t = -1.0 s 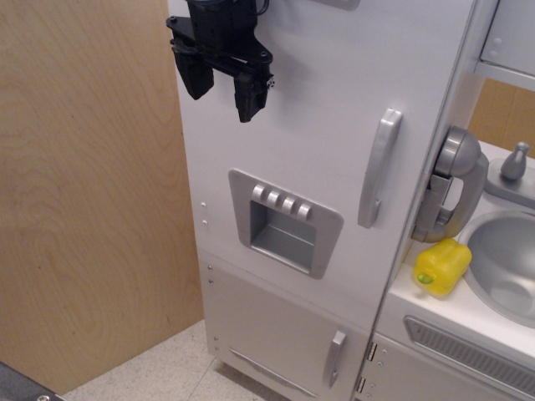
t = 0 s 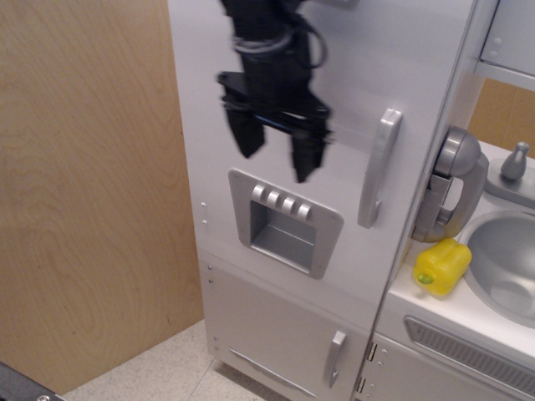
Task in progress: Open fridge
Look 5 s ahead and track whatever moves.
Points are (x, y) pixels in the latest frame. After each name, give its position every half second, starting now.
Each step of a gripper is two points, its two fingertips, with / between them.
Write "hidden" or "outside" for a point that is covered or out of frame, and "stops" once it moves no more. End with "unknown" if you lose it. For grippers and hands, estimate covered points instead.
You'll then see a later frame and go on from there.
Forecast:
white fridge door with dispenser: (306, 138) (306, 138) (306, 138) (306, 138) (299, 144) (288, 151) (281, 154) (281, 154) (281, 154) (272, 157) (216, 162)
black robot gripper: (247, 157)/(302, 181) (291, 163)/(345, 184) (334, 170)/(388, 188) (359, 176)/(391, 186) (338, 188)/(366, 199) (301, 213)/(340, 234) (299, 245)/(366, 288) (377, 258)/(448, 301) (430, 246)/(498, 290) (376, 223)/(442, 265) (286, 210)/(349, 250)

